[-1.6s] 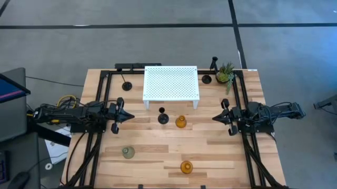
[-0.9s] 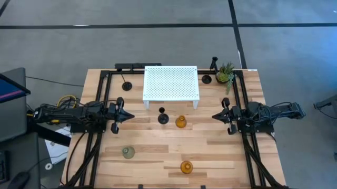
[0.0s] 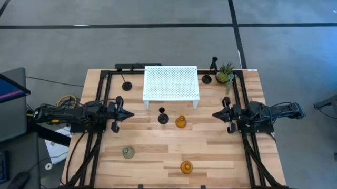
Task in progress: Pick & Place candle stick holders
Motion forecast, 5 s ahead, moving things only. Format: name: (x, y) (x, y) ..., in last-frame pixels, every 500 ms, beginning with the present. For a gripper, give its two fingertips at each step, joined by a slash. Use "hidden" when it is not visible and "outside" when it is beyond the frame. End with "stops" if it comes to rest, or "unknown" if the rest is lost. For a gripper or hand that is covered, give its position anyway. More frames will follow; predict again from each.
robot's left gripper: (135, 114)/(135, 114) (136, 109)/(136, 109) (141, 107)/(141, 107) (140, 103)/(140, 103) (133, 99)/(133, 99) stops
robot's right gripper: (212, 114)/(212, 114) (214, 107)/(214, 107) (218, 101)/(218, 101) (211, 100)/(211, 100) (209, 97)/(209, 97) (208, 93)/(208, 93) (209, 86)/(209, 86) (209, 86)/(209, 86) (209, 84)/(212, 81) (206, 74)/(212, 72) (207, 68)/(213, 67)

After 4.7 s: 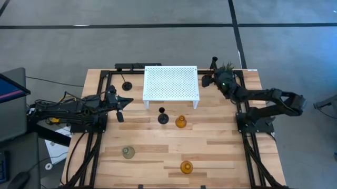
black metal candlestick holder: (210, 71) (210, 71) (210, 71) (210, 71) (206, 71) (202, 71) (199, 71) (196, 71) (192, 64) (189, 59) (190, 58)
robot's left gripper: (134, 99)/(134, 99) (134, 99)/(134, 99) (134, 99)/(134, 99) (134, 99)/(134, 99) (134, 99)/(134, 99) (142, 95)/(142, 95) (150, 83)/(150, 83) (145, 77)/(145, 77) (143, 83)/(143, 83) (141, 85)/(141, 85) (141, 86)/(141, 86)
robot's right gripper: (206, 70)/(212, 69) (208, 66)/(213, 65) (209, 66)/(210, 66) (209, 66)/(209, 66) (212, 65)/(212, 65) (208, 64)/(208, 64) (194, 69)/(194, 69) (192, 67)/(192, 67) (191, 56)/(191, 56) (186, 55)/(186, 55) (187, 54)/(187, 54)

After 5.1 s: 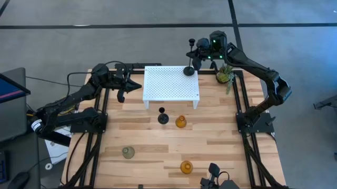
robot's left gripper: (141, 86)/(141, 86) (141, 86)/(141, 86) (141, 86)/(141, 86) (141, 86)/(141, 86) (141, 86)/(141, 86) (141, 86)/(141, 86) (141, 87)/(141, 87) (141, 87)/(141, 88) (141, 87)/(141, 88) (141, 87)/(141, 88) (143, 97)/(143, 97)
robot's right gripper: (187, 54)/(187, 54) (187, 55)/(187, 55) (182, 57)/(182, 57) (186, 58)/(187, 56) (188, 59)/(191, 53) (202, 66)/(205, 60) (205, 75)/(205, 75) (204, 90)/(204, 90) (201, 106)/(201, 106) (197, 117)/(197, 117) (194, 121)/(194, 121)

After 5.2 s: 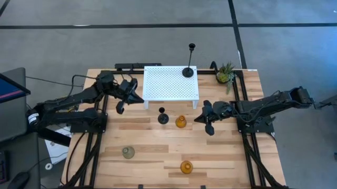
robot's left gripper: (144, 102)/(144, 102) (146, 112)/(146, 112) (146, 118)/(146, 118) stops
robot's right gripper: (194, 121)/(194, 121) (194, 121)/(194, 121) (194, 121)/(194, 121) (194, 121)/(194, 121) (194, 118)/(194, 118) (193, 119)/(193, 117) (189, 121)/(189, 118) (188, 120)/(188, 115) (187, 123)/(188, 115) (188, 127)/(190, 119) (188, 122)/(191, 115)

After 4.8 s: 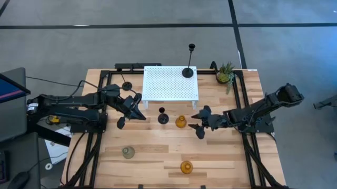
robot's right gripper: (188, 125)/(191, 118) (189, 115)/(191, 111) (191, 106)/(191, 106) (192, 101)/(192, 101) (189, 115)/(189, 115) (190, 122)/(190, 122) (184, 126)/(184, 126) (184, 126)/(185, 125) (181, 125)/(184, 117) (176, 126)/(179, 117) (175, 127)/(177, 118)

